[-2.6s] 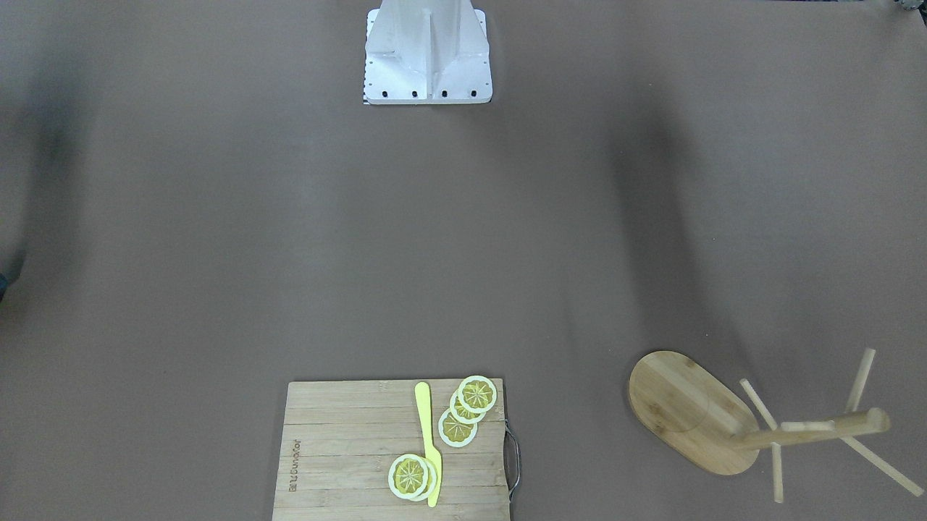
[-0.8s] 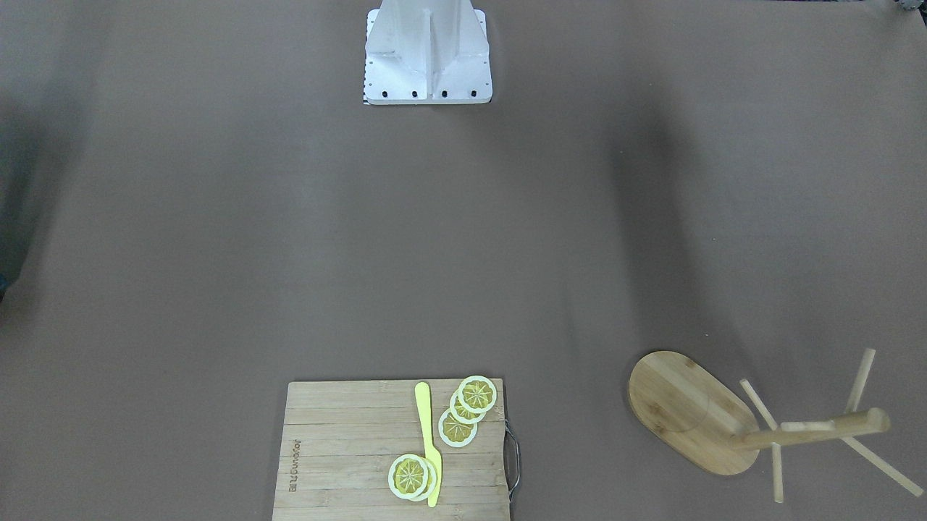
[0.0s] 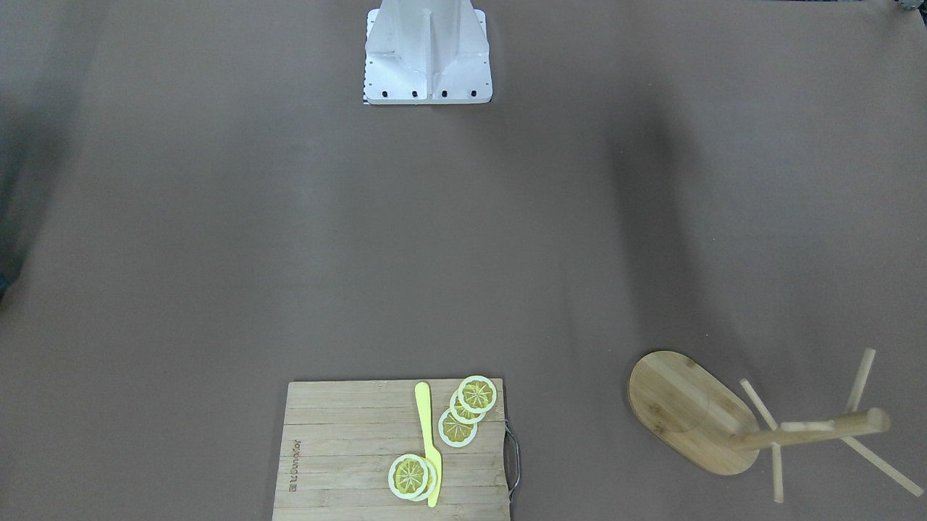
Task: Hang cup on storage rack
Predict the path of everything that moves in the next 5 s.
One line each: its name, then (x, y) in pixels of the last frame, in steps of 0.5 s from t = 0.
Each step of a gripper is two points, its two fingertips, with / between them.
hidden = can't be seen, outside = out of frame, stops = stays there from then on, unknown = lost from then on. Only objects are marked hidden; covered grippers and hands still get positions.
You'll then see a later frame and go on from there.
blue mug: (1, 287) (2, 292) (3, 297) (10, 302) (19, 306) (27, 310) (87, 309) (159, 306) (231, 303) (296, 290) (349, 280)
robot's right gripper: outside outside outside outside outside outside (16, 312)/(14, 312) (98, 310)/(96, 310) (198, 288)/(196, 287) (275, 272)/(273, 271) (323, 253)/(321, 252)

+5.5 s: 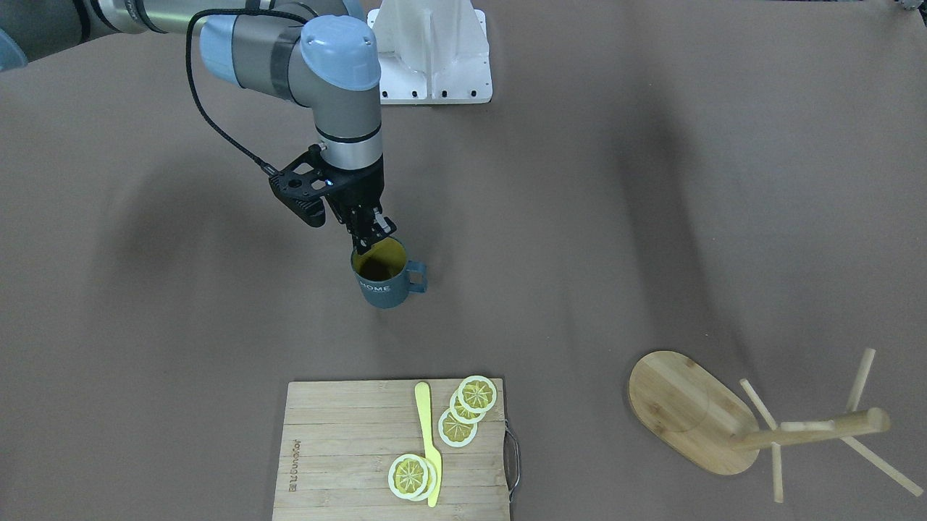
blue mug: (385, 274) (412, 262) (438, 251) (458, 243) stops
robot's left gripper: outside outside outside outside outside outside outside outside/(897, 165) (925, 210)/(868, 174) (891, 227)/(837, 188) (855, 243)/(800, 205)
robot's right gripper: (360, 249)/(358, 248) (407, 234)/(405, 232) (433, 215)/(432, 214) (446, 219)/(443, 214) (461, 233)/(430, 200) (415, 244)/(370, 213) (312, 279)/(256, 255) (177, 301)/(110, 291) (26, 290)/outside outside outside

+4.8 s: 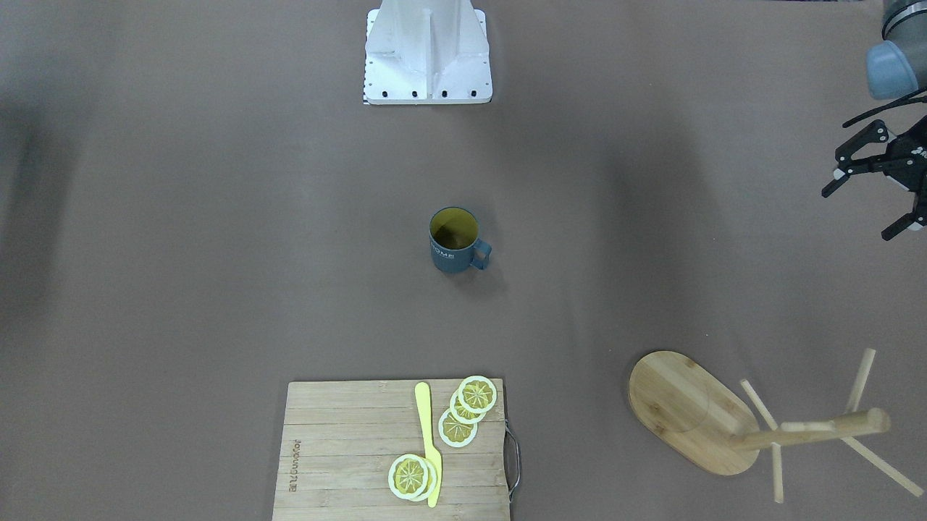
robot's left gripper: (881, 236)/(825, 196) (811, 249)/(758, 211) (766, 268)/(711, 230) (678, 271)/(626, 238) (597, 252)/(551, 221) (548, 256)/(509, 229) (525, 267)/(489, 242) (514, 269)/(483, 247) (503, 269)/(478, 251) (495, 268)/(477, 255) (489, 267)/(473, 256)

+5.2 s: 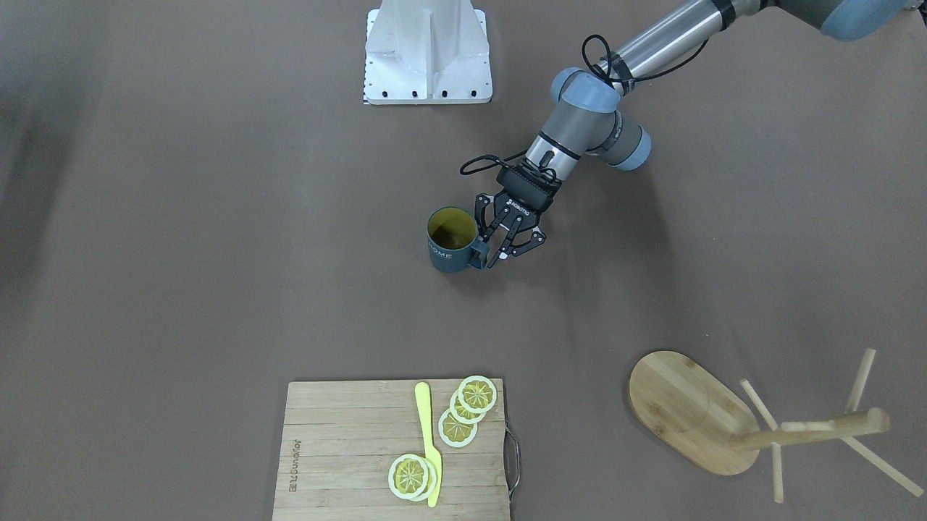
blue mug: (455, 240) (454, 240) (453, 240) (451, 236) (444, 234) (434, 232) (433, 235) (453, 251) (474, 266) (511, 293) (602, 355)
robot's left gripper: (487, 267)/(474, 257) (484, 267)/(472, 258) (482, 266)/(473, 260) (477, 263)/(475, 262) (470, 266)/(468, 265) (456, 260)/(454, 259) (443, 249)/(441, 248) (443, 244)/(442, 243) (461, 261)/(460, 260) (480, 278)/(480, 279) (569, 340)/(570, 341)

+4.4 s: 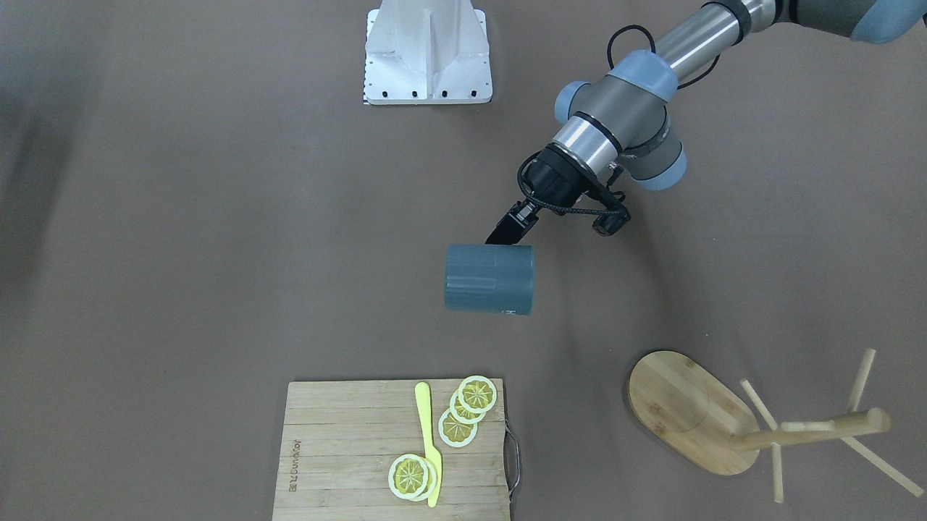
blue mug: (490, 278) (580, 340) (671, 402) (725, 435) (748, 442) (766, 439) (783, 434) (787, 431) (789, 428) (784, 430) (784, 443)
robot's left gripper: (472, 272)/(472, 272) (542, 321)/(543, 322) (634, 394)/(637, 396) (662, 420)/(664, 422) (682, 421)/(684, 423) (706, 421)/(709, 423) (718, 412)/(720, 414) (724, 407)/(727, 409) (725, 408)/(728, 410) (721, 409)/(725, 411) (697, 395)/(733, 413)

